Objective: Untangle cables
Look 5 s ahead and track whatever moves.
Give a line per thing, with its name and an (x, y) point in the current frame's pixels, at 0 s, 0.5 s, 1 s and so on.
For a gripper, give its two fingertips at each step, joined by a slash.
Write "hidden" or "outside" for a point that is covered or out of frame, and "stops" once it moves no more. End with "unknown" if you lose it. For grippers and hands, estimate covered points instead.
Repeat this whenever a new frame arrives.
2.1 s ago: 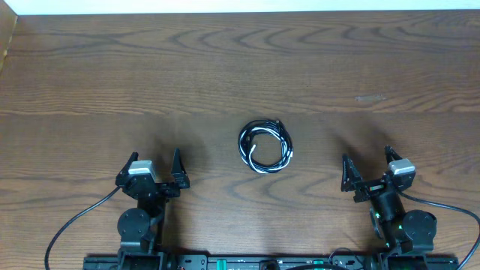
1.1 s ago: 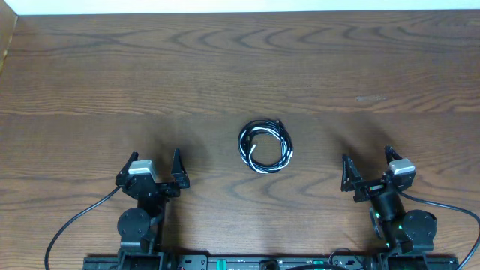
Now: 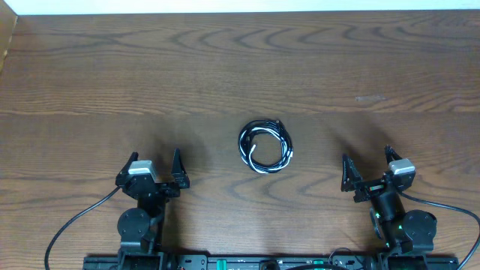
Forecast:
white cable: (266, 151) (266, 151) (266, 151) (266, 151) (266, 151) (266, 151) (266, 151) (266, 151) (267, 151) (272, 154) (277, 155)
black cable: (265, 145) (265, 145) (265, 145) (265, 145) (265, 145) (265, 145) (265, 145) (265, 145) (266, 145) (272, 148) (277, 148)
black cable: (265, 144) (265, 144) (265, 144) (265, 144) (265, 144) (265, 144) (265, 144) (265, 144) (266, 144) (272, 147) (276, 148)
robot's left gripper: (137, 155)/(177, 153) (145, 148)/(185, 150) (184, 107)/(217, 116) (221, 145)/(248, 152) (208, 129)/(239, 133) (245, 147)/(266, 152) (241, 154)/(261, 155) (240, 151)/(255, 151) (242, 155)/(257, 155) (254, 162)/(266, 163) (262, 144)/(263, 144)
robot's right gripper: (345, 154)/(384, 147) (351, 145)/(389, 137) (325, 104)/(358, 97) (294, 135)/(326, 118) (257, 151)/(280, 132) (315, 106)/(354, 107) (334, 103)/(373, 109) (334, 106)/(373, 112) (334, 107)/(373, 113) (333, 107)/(372, 113) (339, 107)/(364, 112)

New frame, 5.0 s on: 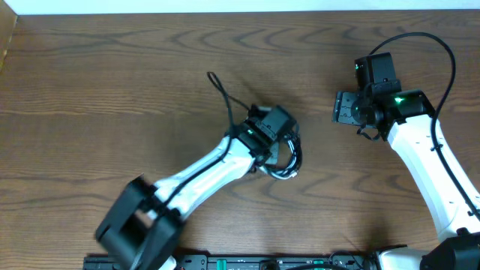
white cable: (277, 156) (278, 143) (282, 144) (290, 133) (301, 127) hidden hidden (292, 131) (289, 137) (289, 138) (286, 143)
black cable: (277, 150) (277, 130) (278, 133) (274, 129) (274, 128) (234, 150) (265, 146) (296, 142) (299, 136) (299, 130) (297, 129)
black cable: (277, 150) (275, 129) (278, 127) (274, 119) (270, 119) hidden hidden (293, 140) (288, 144) (282, 147) (279, 151)
robot's left gripper: (259, 149)/(261, 149) (274, 105)/(275, 105) (273, 97)/(275, 98) (261, 88)/(263, 89) (222, 106)/(224, 107) (158, 111)/(160, 111) (203, 87)/(204, 87) (257, 56)/(286, 71) (211, 87)/(242, 94) (203, 103)/(230, 109) (207, 104)/(234, 111)
robot's right gripper: (339, 107)/(365, 112) (301, 115)/(335, 108) (282, 122)/(311, 107) (282, 119)/(299, 114) (332, 120)/(332, 120) (433, 104)/(433, 104) (405, 89)/(405, 89) (358, 91)/(385, 96) (312, 109)/(348, 107) (282, 126)/(308, 112) (272, 129)/(277, 124)

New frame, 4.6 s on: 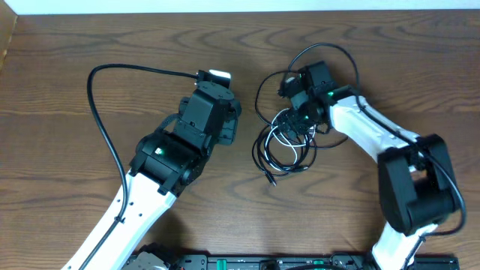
white cable: (289, 139) (285, 144) (282, 142) (281, 133) (281, 133) (281, 133) (279, 136) (279, 140) (282, 132) (284, 124) (284, 124)
black cable: (281, 148) (278, 151) (276, 149) (277, 143) (277, 143) (277, 143) (277, 143) (277, 143) (280, 139) stops
robot's left gripper: (205, 104)/(232, 110) (207, 105)/(234, 111) (208, 105)/(234, 111) (221, 108)/(246, 115) stops
robot's right gripper: (280, 126)/(301, 112) (273, 127)/(274, 126) (281, 70)/(281, 70) (298, 59)/(312, 51) (299, 123)/(317, 108) (284, 131)/(297, 119) (279, 140)/(290, 130) (284, 135)/(284, 135) (285, 69)/(285, 69) (327, 13)/(346, 4) (301, 106)/(332, 96)

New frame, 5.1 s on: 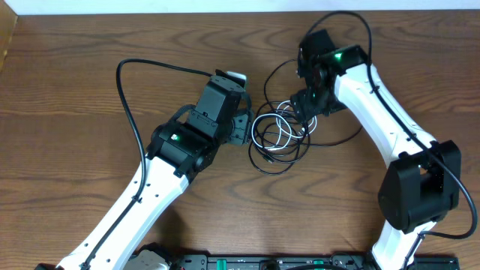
white cable: (284, 124) (284, 124) (283, 125) (280, 127) (283, 114) (296, 63) (309, 69) (311, 78) (330, 87) (353, 98) (343, 104)
black cable: (301, 123) (301, 123) (301, 123) (301, 123) (304, 122) (313, 103) (327, 111) (332, 119) (342, 128) (354, 139) (355, 140)
black cable: (282, 137) (282, 137) (282, 137) (281, 137) (289, 114) (305, 53) (314, 45) (318, 54) (339, 63) (365, 71) (357, 71)
robot's left gripper: (223, 108)/(249, 115) (224, 108)/(247, 115) (227, 109)/(248, 115) (226, 109)/(248, 115) (226, 109)/(248, 115) (233, 109)/(255, 116) (262, 83)/(283, 92) (275, 64)/(295, 77) (284, 60)/(285, 61) (241, 53)/(249, 54) (293, 62)/(301, 87)
robot's right gripper: (301, 115)/(331, 106) (293, 134)/(318, 127) (291, 132)/(313, 127) (288, 138)/(308, 133) (298, 120)/(298, 120) (322, 9)/(322, 9) (325, 4)/(325, 4) (321, 16)/(321, 16) (344, 30)/(344, 30) (385, 25)/(385, 25) (378, 27)/(378, 27)

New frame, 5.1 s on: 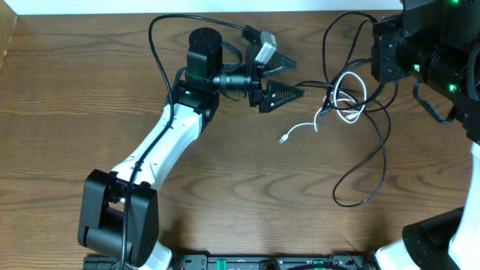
white cable: (340, 106) (345, 102) (347, 103) (367, 109) (353, 100) (307, 107) (299, 108) (305, 114) (287, 99) (255, 107) (241, 105)
black cable: (355, 140) (355, 140) (343, 130) (326, 118) (323, 112) (289, 121) (281, 124) (281, 124) (281, 124) (276, 123) (270, 121)
black cable: (355, 71) (353, 73) (357, 69) (389, 65) (366, 52) (304, 66) (292, 60) (330, 71) (360, 146) (351, 154) (336, 145)
robot's left gripper: (296, 67)/(301, 95) (300, 79)/(300, 107) (309, 101)/(309, 102) (216, 71)/(216, 71) (215, 77)/(216, 78) (258, 91)/(264, 96) (278, 97)/(285, 106) (300, 94)/(301, 95) (286, 71)/(287, 72) (246, 55)/(246, 56) (188, 49)/(189, 51)
robot's right gripper: (377, 27)/(377, 27) (372, 29)/(372, 29) (371, 30)/(371, 30) (431, 19)/(431, 19) (406, 2)/(406, 2) (304, 30)/(304, 30) (294, 20)/(294, 20) (328, 17)/(328, 17) (389, 13)/(425, 7) (361, 37)/(412, 29) (295, 83)/(321, 65)

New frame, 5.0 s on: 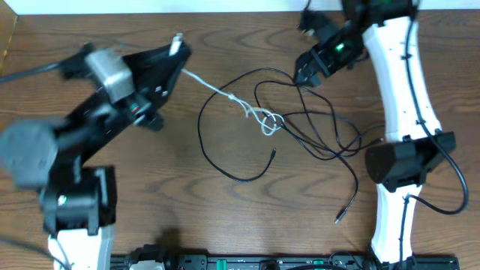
white cable: (241, 105) (211, 103) (180, 101) (161, 97) (172, 78) (189, 119) (158, 151) (149, 154) (167, 149) (173, 142) (175, 135)
black cable: (270, 121) (267, 123) (264, 124) (263, 124) (269, 121) (278, 125) (281, 127) stops
black cable: (336, 145) (332, 148) (329, 152) (325, 149) (341, 138) (376, 138) (396, 140) (402, 137) stops
robot's left gripper: (188, 49)/(189, 51) (138, 47)/(140, 49) (93, 39)/(96, 41) (56, 38)/(59, 39) (56, 40)/(59, 41) (55, 39)/(58, 41) (63, 32)/(65, 33) (88, 42)/(90, 44) (142, 48)/(143, 50) (142, 28)/(143, 29) (142, 27)/(143, 28)
robot's right gripper: (295, 83)/(321, 65) (262, 123)/(277, 97) (267, 142)/(280, 116) (271, 132)/(274, 127) (311, 95)/(311, 95) (378, 90)/(379, 90) (306, 104)/(328, 96) (268, 123)/(290, 103) (252, 118)/(273, 100) (223, 151)/(225, 118) (167, 128)/(166, 113)

